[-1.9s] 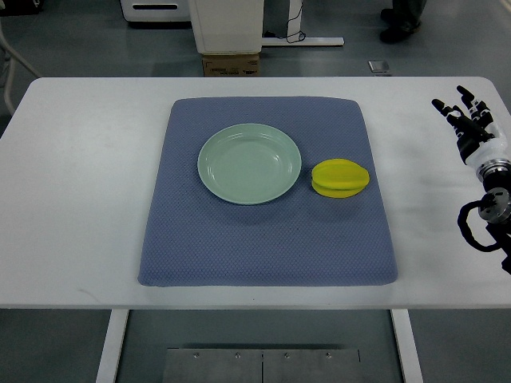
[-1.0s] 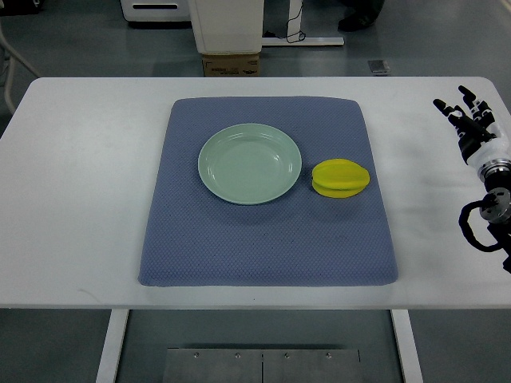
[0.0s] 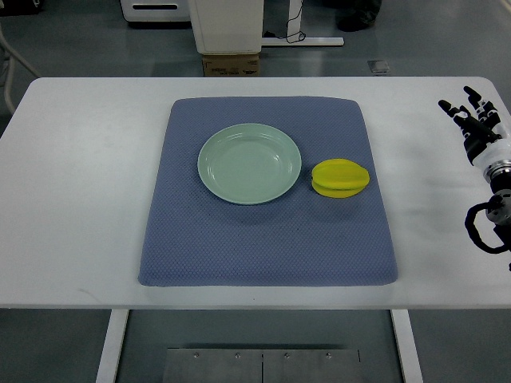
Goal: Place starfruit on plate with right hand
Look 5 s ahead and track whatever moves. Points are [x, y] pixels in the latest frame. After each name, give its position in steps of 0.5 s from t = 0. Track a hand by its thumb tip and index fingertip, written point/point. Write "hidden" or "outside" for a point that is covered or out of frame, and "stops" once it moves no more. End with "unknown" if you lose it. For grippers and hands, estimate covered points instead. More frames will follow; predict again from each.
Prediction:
yellow starfruit: [340, 178] [340, 178] [340, 178] [340, 178] [340, 178] [340, 178] [340, 178] [339, 177] [335, 175] [335, 164] [342, 144]
right robot hand: [440, 102]/[465, 88] [417, 110]/[440, 87] [384, 147]/[402, 109] [363, 189]/[374, 140] [359, 193]/[364, 144] [344, 197]/[347, 149] [337, 202]/[339, 156] [338, 193]/[337, 155] [335, 190]/[334, 153] [334, 178]/[335, 142] [340, 156]/[345, 121]

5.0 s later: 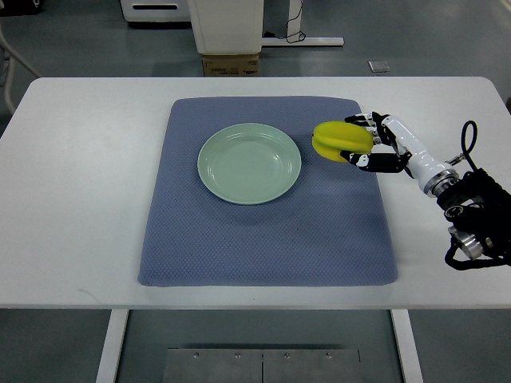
yellow starfruit: [343, 142] [373, 87] [355, 80] [295, 97] [259, 118] [248, 147] [248, 156] [251, 160] [260, 167] stops
right robot hand: [341, 154]/[346, 120] [371, 100]/[370, 63] [354, 94]/[356, 56] [295, 110]/[296, 72] [261, 130]/[259, 93] [250, 158]/[247, 124] [249, 167]/[246, 133] [251, 171]/[245, 134] [255, 152]/[252, 105] [313, 114]/[324, 70] [380, 110]/[400, 70]

